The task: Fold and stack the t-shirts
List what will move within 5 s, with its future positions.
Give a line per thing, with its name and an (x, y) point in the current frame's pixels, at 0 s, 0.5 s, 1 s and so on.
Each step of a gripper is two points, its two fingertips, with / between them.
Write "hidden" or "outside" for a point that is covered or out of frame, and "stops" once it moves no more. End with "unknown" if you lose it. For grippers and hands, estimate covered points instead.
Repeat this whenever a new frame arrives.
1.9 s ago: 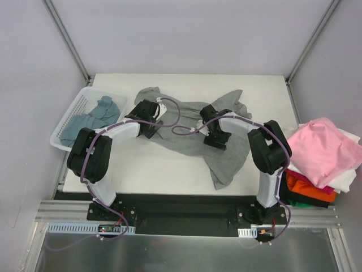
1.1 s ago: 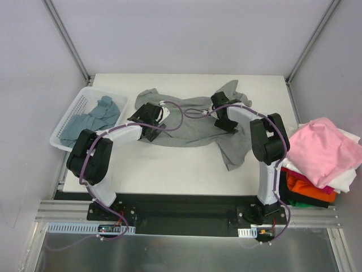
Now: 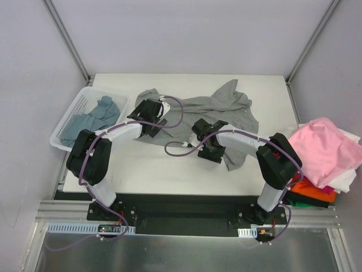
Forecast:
grey t-shirt: (201, 121) (201, 121) (201, 121) (201, 122) (201, 122) (201, 122) (201, 122) (202, 123) (203, 124) (204, 125) (204, 129)
robot's right gripper: (219, 162)/(222, 153) (219, 165)/(222, 157) (220, 161)/(223, 153) (216, 165)/(218, 158) (218, 175)/(220, 167) (216, 169)/(219, 160) (215, 163)/(219, 152) (215, 167)/(219, 155) (220, 178)/(224, 163) (225, 189)/(227, 174) (223, 195)/(222, 180)

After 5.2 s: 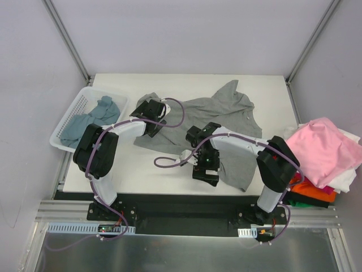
grey t-shirt: (204, 130) (204, 130) (204, 130) (204, 130) (204, 130) (204, 131) (203, 132) (200, 134) (198, 137) stops
robot's left gripper: (135, 115)/(147, 129) (139, 108)/(152, 121) (137, 104)/(150, 117) (135, 114)/(147, 127) (135, 121)/(148, 134) (135, 125)/(148, 137) (134, 132)/(147, 145) (128, 140)/(141, 153) (123, 143)/(136, 157) (133, 113)/(148, 126) (140, 110)/(154, 123)
robot's right gripper: (214, 186)/(214, 169) (218, 150)/(227, 134) (220, 128)/(231, 114) (220, 124)/(232, 110) (222, 126)/(233, 112) (232, 120)/(245, 108) (240, 116)/(254, 105) (238, 118)/(252, 106) (236, 119)/(249, 107) (232, 108)/(247, 96) (222, 101)/(234, 89)

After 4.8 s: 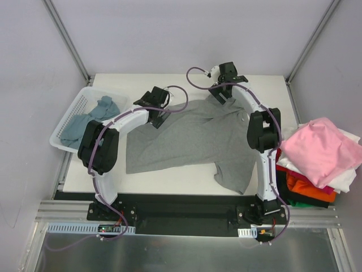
grey t-shirt: (197, 137) (198, 133) (200, 130) (201, 125) (201, 125) (201, 124) (198, 121) stops
robot's left gripper: (139, 109)/(153, 122) (141, 111)/(154, 124) (140, 111)/(153, 124) (144, 102)/(156, 115) (144, 101)/(155, 115) (142, 96)/(152, 110) (138, 88)/(148, 102) (138, 87)/(148, 101) (140, 79)/(153, 93) (138, 115)/(151, 129) (138, 123)/(153, 136)
robot's right gripper: (224, 100)/(236, 88) (222, 100)/(231, 86) (226, 92)/(233, 78) (236, 91)/(242, 77) (232, 92)/(238, 77) (230, 91)/(236, 76) (230, 89)/(235, 74) (228, 91)/(233, 76) (227, 82)/(236, 66) (232, 141)/(243, 125) (232, 156)/(245, 141)

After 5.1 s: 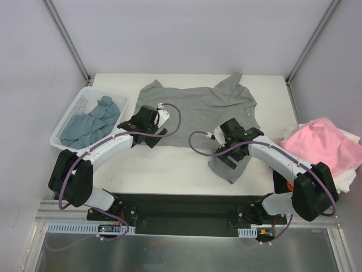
robot's left gripper: (138, 125)/(152, 139) (138, 129)/(151, 143) (138, 126)/(151, 140) (137, 126)/(150, 140) (136, 126)/(149, 140) (136, 130)/(148, 145) (129, 135)/(144, 146) (131, 137)/(145, 146) (137, 141)/(142, 144) (139, 142)/(139, 142) (137, 148)/(137, 148)
robot's right gripper: (232, 164)/(243, 149) (228, 174)/(236, 157) (225, 182)/(231, 165) (228, 186)/(231, 171) (229, 185)/(231, 174) (229, 184)/(231, 174) (229, 184)/(231, 174) (229, 184)/(231, 175) (230, 182)/(231, 176) (231, 179)/(231, 177) (233, 178)/(233, 178)

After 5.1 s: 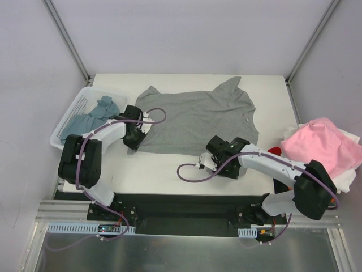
grey t-shirt: (198, 125) (198, 128) (198, 126) (199, 123) (199, 121) (198, 119) (198, 118) stops
robot's left gripper: (137, 150)/(137, 150) (137, 152)/(137, 152) (137, 142)/(138, 142) (138, 140)/(138, 140) (138, 138)/(138, 138) (139, 138)/(139, 138) (140, 135)/(140, 136) (140, 133)/(141, 133) (140, 123)/(140, 124) stops
robot's right gripper: (232, 177)/(232, 177) (235, 177)/(235, 176) (239, 159)/(239, 158) (241, 137)/(241, 136) (238, 120)/(238, 120) (234, 112)/(234, 112) (231, 104)/(231, 104) (232, 101)/(232, 100) (233, 101)/(233, 101) stops

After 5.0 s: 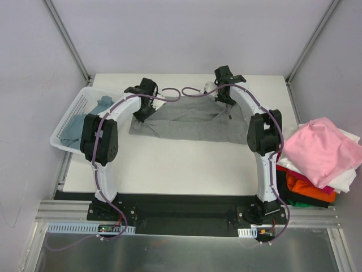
robot's left gripper: (139, 121)/(139, 121) (135, 115)/(141, 124) (133, 115)/(143, 128) (133, 121)/(143, 133) (133, 121)/(143, 134) (133, 123)/(142, 136) stops
robot's right gripper: (235, 102)/(235, 102) (235, 103)/(235, 103) (236, 105)/(236, 105) (238, 102)/(238, 102) (238, 103)/(240, 95) (238, 111)/(242, 99) (232, 116)/(235, 106) (230, 118)/(232, 111) (228, 118)/(230, 112) (229, 119)/(229, 117) (228, 109)/(228, 109)

